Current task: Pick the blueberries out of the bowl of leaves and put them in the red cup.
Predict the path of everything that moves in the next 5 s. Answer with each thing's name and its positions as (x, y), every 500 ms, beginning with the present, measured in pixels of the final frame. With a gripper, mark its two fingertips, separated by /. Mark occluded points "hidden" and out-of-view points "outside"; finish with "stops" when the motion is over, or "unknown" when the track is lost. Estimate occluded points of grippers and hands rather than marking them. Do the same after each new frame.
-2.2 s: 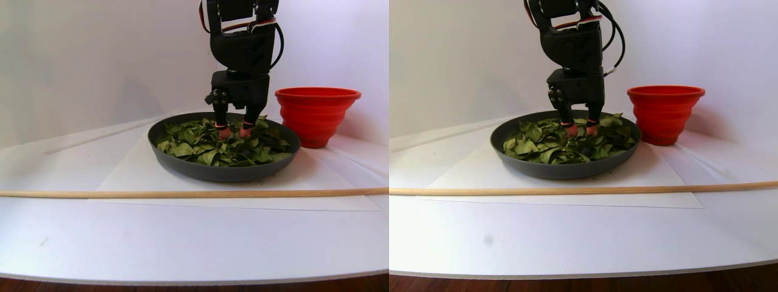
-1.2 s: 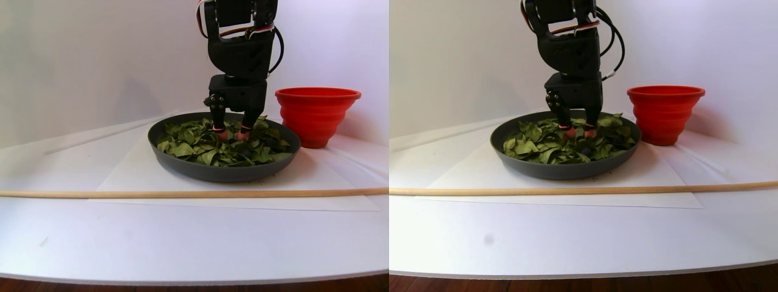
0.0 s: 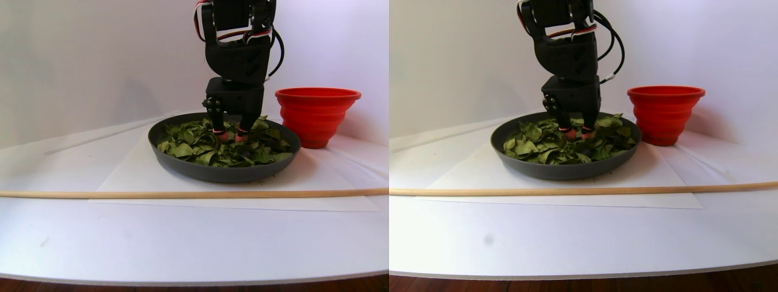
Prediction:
dark blueberry: (231, 137) (231, 137) (231, 134) (231, 124) (232, 116) (234, 108) (245, 103) (256, 98) (266, 89) (278, 77) (297, 63)
green leaf: (235, 141) (235, 141) (235, 139) (235, 131) (236, 123) (239, 115) (250, 111) (261, 106) (272, 97) (284, 85) (304, 72)
black gripper with pink fingertips: (224, 140)/(239, 140) (225, 140)/(239, 140) (225, 135)/(238, 135) (225, 127)/(238, 125) (226, 117)/(238, 116) (228, 108)/(240, 107) (238, 103)/(251, 102) (249, 98)/(262, 96) (259, 89)/(272, 86) (271, 78)/(284, 73) (289, 66)/(303, 60)

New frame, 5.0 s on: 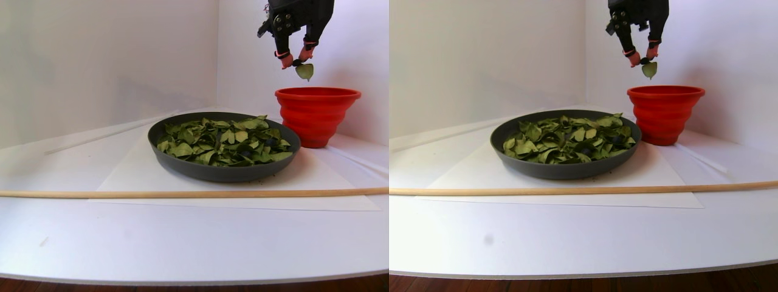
black gripper with pink fingertips: (289, 66)/(303, 60) (288, 72)/(304, 66) (287, 78)/(305, 72) (286, 84)/(306, 78) (274, 95)/(297, 90) (268, 104)/(292, 100) (266, 115)/(290, 111) (265, 125)/(288, 121) (262, 132)/(285, 129) (262, 135)/(284, 132) (261, 137)/(283, 135)

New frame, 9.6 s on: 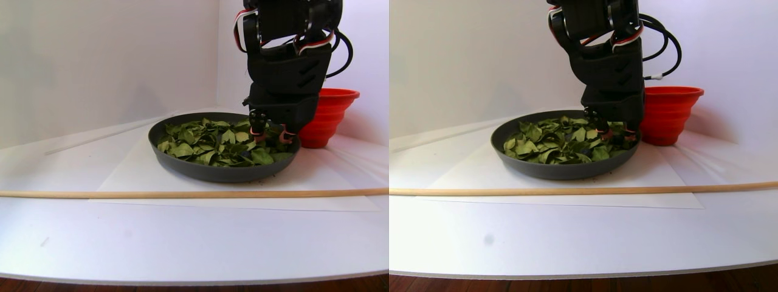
dark blueberry: (272, 142) (272, 142) (272, 142) (271, 142) (269, 139) (267, 134) (266, 128) (266, 121) (265, 109) (266, 101) (270, 93)
black gripper with pink fingertips: (261, 141)/(284, 141) (261, 142)/(283, 141) (262, 142)/(282, 141) (264, 142)/(280, 141) (262, 139)/(278, 138) (259, 135)/(276, 135) (258, 130)/(275, 129) (258, 122)/(274, 121) (258, 111)/(272, 109) (258, 102)/(274, 99) (262, 95)/(278, 92)

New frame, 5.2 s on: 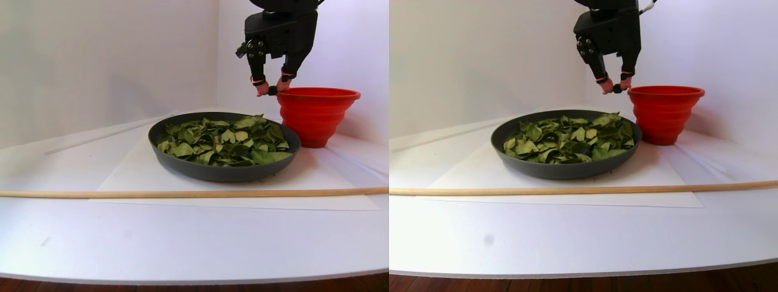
dark blueberry: (272, 90) (283, 80) (294, 69) (301, 79) (301, 85) hidden hidden hidden hidden hidden hidden
black gripper with pink fingertips: (264, 91)/(280, 89) (275, 81)/(291, 78) (286, 71)/(302, 67) (292, 79)/(311, 74) (291, 82)/(314, 77) (284, 86)/(309, 80) (274, 90)/(299, 84) (265, 89)/(289, 84) (257, 101)/(281, 97) (248, 110)/(273, 108) (242, 115)/(267, 112)

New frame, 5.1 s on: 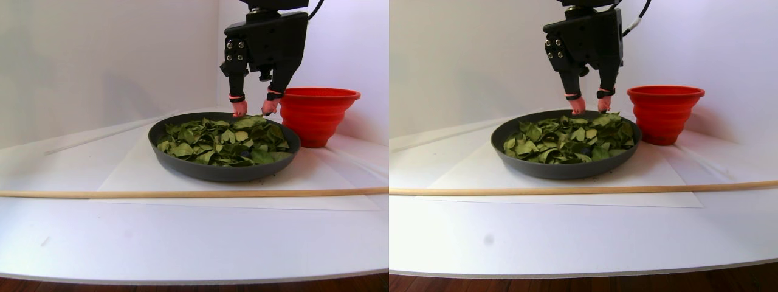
black gripper with pink fingertips: (241, 116)/(266, 113) (238, 134)/(266, 132) (238, 144)/(266, 142) (235, 149)/(263, 147) (234, 150)/(261, 149) (235, 152)/(262, 151) (237, 154)/(265, 155) (240, 155)/(267, 157) (243, 157)/(269, 159) (248, 158)/(268, 161) (250, 158)/(267, 161)

